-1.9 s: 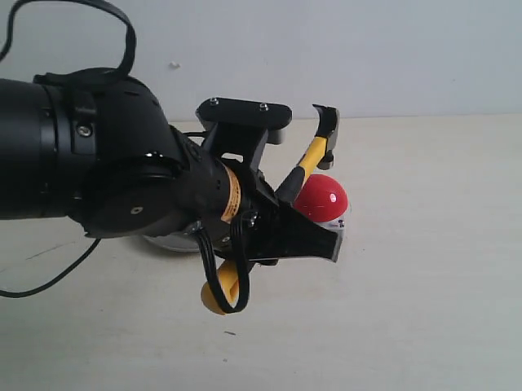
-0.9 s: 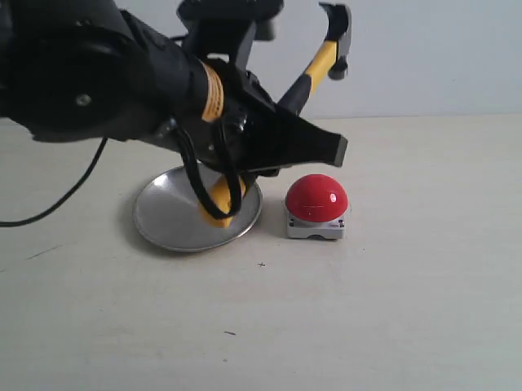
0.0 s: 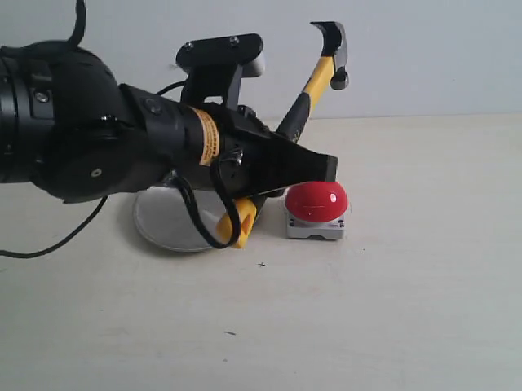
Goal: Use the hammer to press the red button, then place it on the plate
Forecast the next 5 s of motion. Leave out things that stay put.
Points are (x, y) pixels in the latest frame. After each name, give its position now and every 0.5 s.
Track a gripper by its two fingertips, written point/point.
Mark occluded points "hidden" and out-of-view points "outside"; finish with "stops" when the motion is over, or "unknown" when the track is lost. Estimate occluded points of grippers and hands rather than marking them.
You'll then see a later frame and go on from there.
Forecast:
black and yellow claw hammer: (286, 137) (233, 151) (218, 116) (191, 143) (177, 161) (177, 164) (168, 172) (163, 178) (164, 180) (169, 180) (174, 181)
robot's left gripper: (281, 167)/(304, 169) (239, 184)/(258, 182) (233, 148)/(244, 142) (213, 170)/(219, 161) (193, 191)/(199, 182) (197, 188)/(203, 179) (193, 190)/(199, 179) (194, 211)/(199, 200) (186, 198)/(190, 183) (200, 187)/(205, 173) (192, 199)/(199, 185)

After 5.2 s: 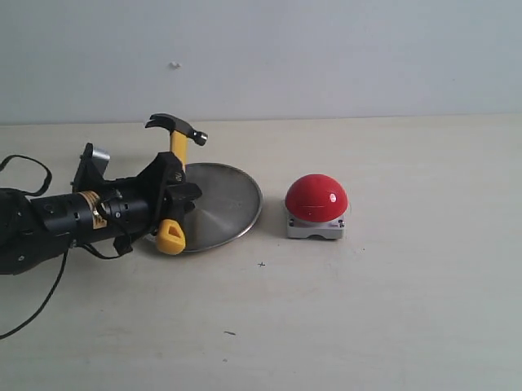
black and yellow claw hammer: (175, 182) (184, 189) (193, 196) (197, 199) (195, 197) (198, 197) (202, 197) (205, 200) stops
robot's left gripper: (195, 202)/(203, 189) (200, 216)/(208, 202) (214, 219)/(222, 206) (217, 222)/(225, 209) (213, 217)/(221, 203) (213, 220)/(227, 194) (217, 228)/(231, 200) (222, 231)/(235, 203) (240, 177)/(241, 174) (208, 132)/(208, 131) outside

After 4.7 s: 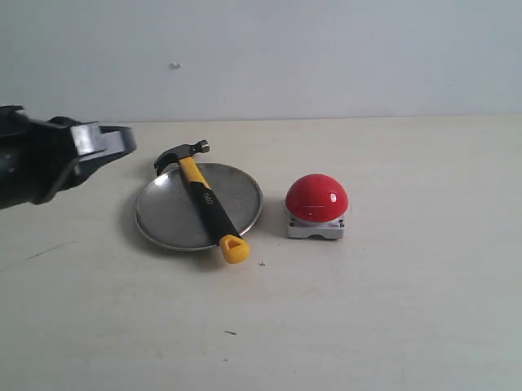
robot's left gripper: (137, 134)/(138, 134) outside outside stops

